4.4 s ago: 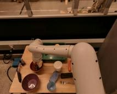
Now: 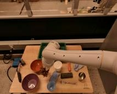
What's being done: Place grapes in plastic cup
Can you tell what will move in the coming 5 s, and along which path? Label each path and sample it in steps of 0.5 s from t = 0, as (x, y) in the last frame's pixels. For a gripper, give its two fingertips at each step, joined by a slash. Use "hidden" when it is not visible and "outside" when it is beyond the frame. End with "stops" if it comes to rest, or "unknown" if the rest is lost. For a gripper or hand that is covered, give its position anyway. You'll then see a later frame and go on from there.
bunch of dark red grapes: (44, 72) (46, 74) (45, 72) (45, 73) (44, 74) (45, 75) (46, 76) (47, 77) (48, 78) (48, 80) (49, 82)
robot's right gripper: (45, 69)/(45, 68) (47, 71)/(46, 70) (45, 69)/(45, 68) (45, 69)/(44, 69) (45, 70)/(44, 69) (45, 72)/(44, 71) (47, 73)/(46, 72) (48, 73)/(47, 73) (49, 74)/(48, 74) (49, 76)/(48, 76) (49, 78)/(48, 77)

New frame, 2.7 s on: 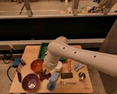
bunch of dark red grapes: (45, 76) (46, 77) (47, 78) (48, 79) (48, 81) (49, 82) (49, 83) (49, 84) (50, 84) (50, 84) (51, 83)
robot's right gripper: (45, 72)/(45, 71) (47, 73)/(46, 72) (48, 73)/(47, 73) (49, 75)/(48, 74) (49, 77)/(48, 76) (49, 78)/(48, 78) (49, 79)/(48, 79) (50, 80)/(49, 79) (50, 80)/(49, 79) (51, 79)/(50, 79) (51, 79)/(51, 78)

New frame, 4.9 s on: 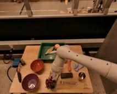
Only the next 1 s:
robot's right gripper: (51, 79)/(50, 79) (52, 79)/(51, 78) (55, 80)/(48, 76)

